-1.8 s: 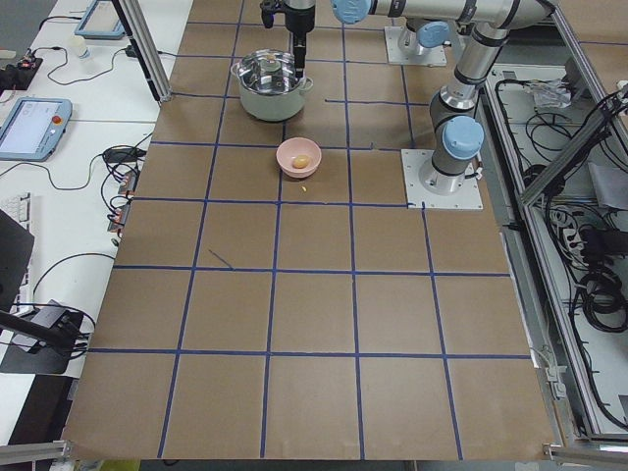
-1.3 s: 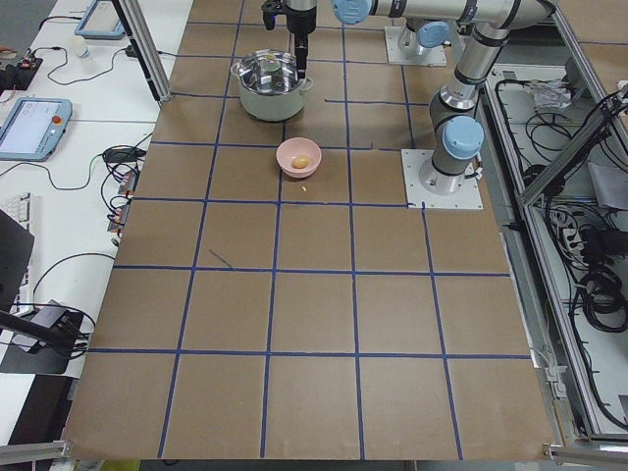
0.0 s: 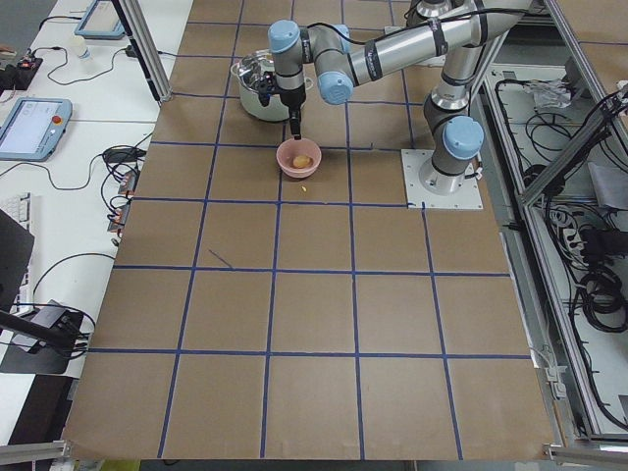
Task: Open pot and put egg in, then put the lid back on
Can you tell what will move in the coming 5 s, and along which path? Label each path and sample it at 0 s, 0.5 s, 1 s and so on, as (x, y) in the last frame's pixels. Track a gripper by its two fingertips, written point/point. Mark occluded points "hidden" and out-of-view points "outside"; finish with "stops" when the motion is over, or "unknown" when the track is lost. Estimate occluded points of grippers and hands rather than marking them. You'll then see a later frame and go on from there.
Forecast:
robot's left gripper: (298, 139)/(298, 120) (301, 151)/(302, 131) (298, 155)/(297, 136) (297, 159)/(294, 140) (299, 163)/(293, 144) (302, 165)/(296, 147) (301, 168)/(295, 150) (301, 168)/(294, 151) (302, 169)/(294, 152) stops

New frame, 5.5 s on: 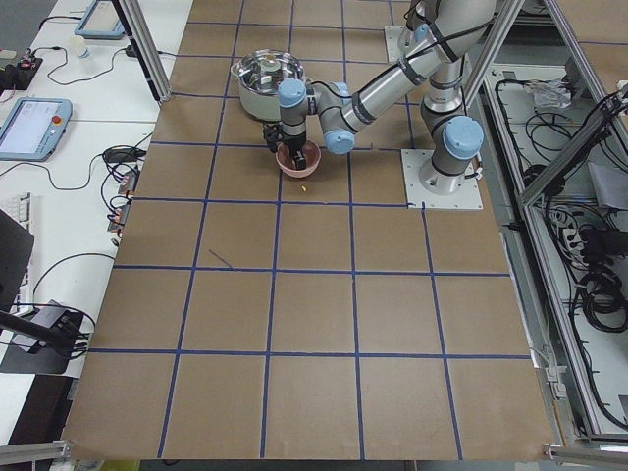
brown egg: (301, 162) (300, 163) (300, 163) (300, 163) (300, 162) (299, 160) (298, 153) (296, 144) (292, 129) (287, 114) (287, 113)
robot's left gripper: (300, 172)/(293, 157) (299, 171)/(294, 159) (298, 170)/(295, 161) (298, 169)/(294, 161) (297, 168)/(293, 160) (297, 167)/(293, 159) (297, 161)/(294, 153) (295, 152)/(291, 143) (286, 136)/(283, 127) (283, 123)/(278, 114) (283, 119)/(278, 110)

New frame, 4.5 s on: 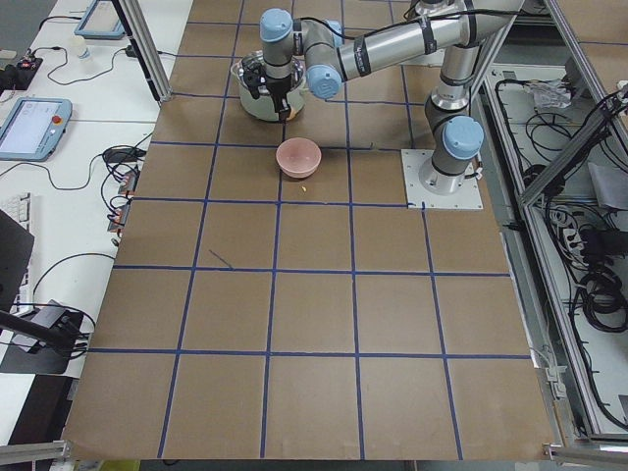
brown egg: (287, 114) (287, 113) (287, 112) (287, 112) (287, 112) (287, 112) (287, 112) (287, 109) (285, 100) (282, 93) (278, 88)
glass pot lid: (269, 70) (269, 70) (269, 70) (269, 70) (269, 70) (269, 70) (269, 70) (270, 50) (272, 13) hidden hidden
robot's left gripper: (283, 123)/(278, 114) (283, 119)/(278, 110) (283, 119)/(278, 110) (283, 119)/(278, 110) (283, 119)/(278, 110) (282, 119)/(278, 110) (282, 119)/(278, 110) (282, 118)/(277, 109) (280, 110)/(276, 101) (272, 84)/(270, 75) (266, 84)/(266, 75)
robot's right gripper: (287, 0)/outside (287, 0)/outside (277, 7)/outside (265, 34)/(266, 20) (264, 60)/(265, 47) (267, 69)/(268, 57) (270, 71)/(270, 61) (270, 56)/(270, 49) (275, 11)/(276, 5) outside outside

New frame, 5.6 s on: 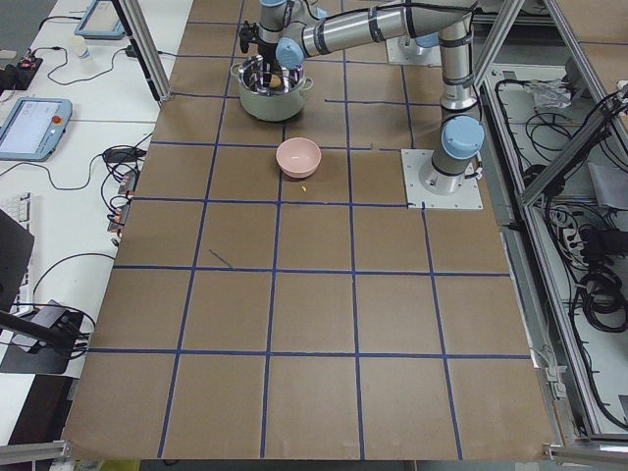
glass pot lid: hidden hidden hidden (285, 3) (279, 14) (273, 26) (270, 37) (269, 49) (268, 61) (268, 66) (269, 67)
robot's left gripper: (266, 87)/(266, 79) (265, 77)/(265, 62) (292, 63)/(291, 45) (311, 67)/(309, 49) (300, 81)/(298, 61) (298, 79)/(298, 59) (298, 78)/(297, 58) (296, 83)/(294, 62) stops
robot's right gripper: outside outside outside outside (282, 1)/outside (275, 14)/(277, 7) (271, 42)/(273, 35) (269, 54)/(270, 47) (269, 60)/(271, 53) stops

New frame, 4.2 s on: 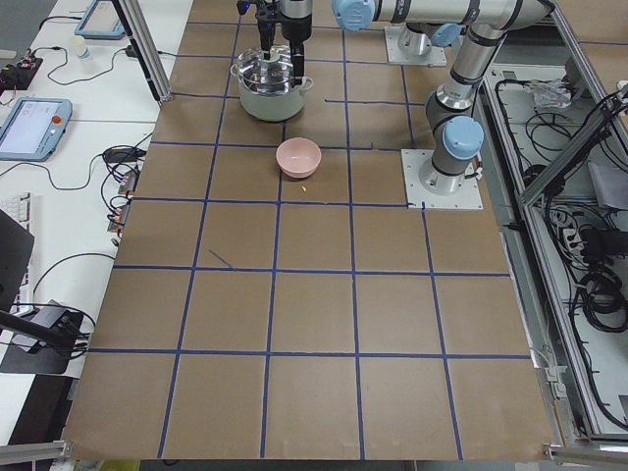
robot's right gripper: (268, 61)/(271, 54) (269, 62)/(272, 55) (270, 64)/(272, 57) (269, 64)/(271, 56) (270, 64)/(272, 56) (270, 65)/(272, 55) (263, 57)/(266, 44) (257, 27)/(261, 14) outside outside outside

